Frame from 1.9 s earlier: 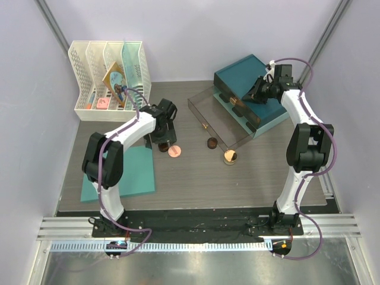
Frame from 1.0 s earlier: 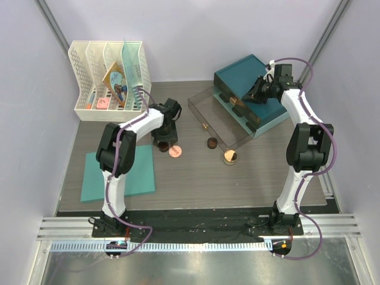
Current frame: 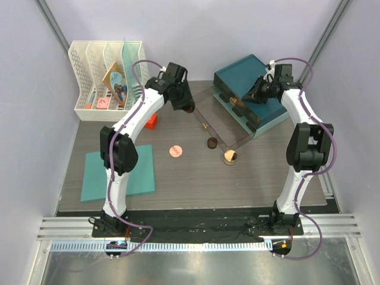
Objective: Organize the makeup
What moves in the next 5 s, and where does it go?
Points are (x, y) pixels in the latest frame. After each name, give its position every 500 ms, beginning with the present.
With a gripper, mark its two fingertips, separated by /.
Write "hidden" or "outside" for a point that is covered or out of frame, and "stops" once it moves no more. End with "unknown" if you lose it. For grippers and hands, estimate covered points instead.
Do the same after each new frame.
dark brown round jar: (189, 107) (218, 117) (226, 127) (227, 131) (227, 132) (227, 132) (228, 132) (230, 131) stops
dark brown round jar: (212, 143) (212, 143) (212, 143) (212, 143) (212, 143) (212, 143) (211, 143) (209, 142) hidden (180, 111) (183, 107)
left gripper: (184, 110)/(194, 106) (214, 120)/(223, 116) (213, 125)/(230, 120) (202, 128)/(220, 128) (194, 139)/(212, 140) (195, 142)/(214, 144) (200, 142)/(217, 145) (201, 143)/(214, 146) (192, 136)/(205, 138) (176, 115)/(194, 114) (175, 111)/(195, 108)

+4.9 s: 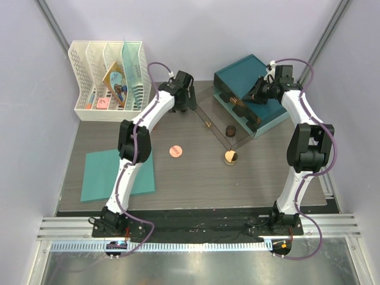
dark brown round jar: (183, 107) hidden hidden (180, 102) (180, 102) (180, 102) (181, 107) (185, 114) (187, 117) stops
left gripper: (175, 112)/(195, 109) (175, 109)/(194, 103) (173, 110)/(192, 100) (172, 100)/(190, 88) (171, 100)/(187, 90) (173, 104)/(185, 96) (172, 107)/(183, 102) (168, 119)/(181, 112) (169, 122)/(186, 115) (176, 118)/(196, 112) (179, 116)/(199, 111)

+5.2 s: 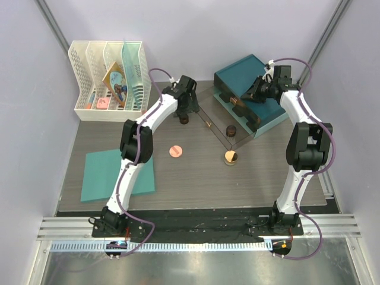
dark brown round jar: (184, 119) (180, 120) (178, 120) (178, 120) (178, 120) (183, 116) (202, 105) (220, 112) (220, 123) (220, 123) hidden
left gripper: (178, 116)/(198, 111) (175, 118)/(194, 114) (172, 115)/(192, 112) (168, 114)/(188, 110) (172, 121)/(186, 118) (177, 117)/(189, 114) (196, 108)/(207, 105) (214, 112)/(226, 109) (207, 117)/(225, 114) (203, 129)/(221, 131) (216, 154)/(235, 160)

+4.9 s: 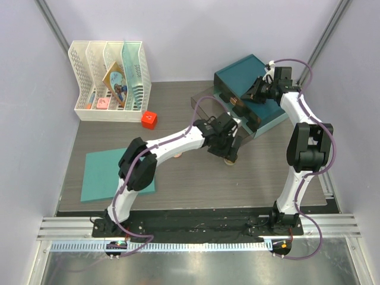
gold-lidded cream jar: (231, 157) (231, 157) (228, 158) (223, 160) hidden hidden (217, 106) stops
left gripper: (214, 154)/(235, 160) (220, 152)/(238, 160) (218, 157)/(235, 164) (214, 156)/(230, 164) (215, 136)/(230, 141) (214, 118)/(229, 119) (208, 111)/(223, 106) (207, 111)/(223, 103) (194, 112)/(212, 105) (173, 134)/(192, 133) (165, 150)/(184, 150)

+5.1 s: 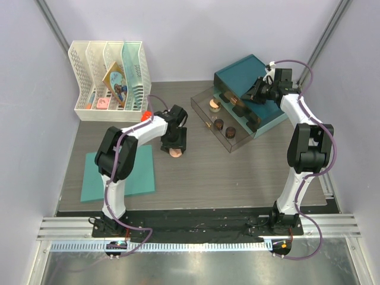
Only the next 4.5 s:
pink round powder puff: (176, 151) (179, 149) (212, 111) (222, 132) (222, 132) (224, 132) (238, 124) (243, 121) (242, 122) (240, 123)
clear drawer with gold handle: (223, 118) (223, 118) (223, 118) (223, 118) (223, 118) (225, 118) (233, 115) (237, 114) (236, 114) (234, 115)
left gripper: (165, 151)/(183, 151) (175, 148)/(182, 148) (209, 112)/(214, 110) (213, 124)/(232, 122) (205, 126)/(210, 125) (211, 130)/(214, 128) (227, 124)/(230, 121) (230, 126)/(236, 119) (212, 100)/(196, 79) (180, 139)/(180, 113)
right gripper: (241, 97)/(243, 99) (241, 97)/(243, 99) (241, 97)/(243, 99) (241, 97)/(243, 99) (241, 97)/(243, 99) (241, 97)/(243, 99) (241, 97)/(243, 99) (241, 97)/(243, 99) (246, 105)/(251, 110) (235, 116)/(245, 130)

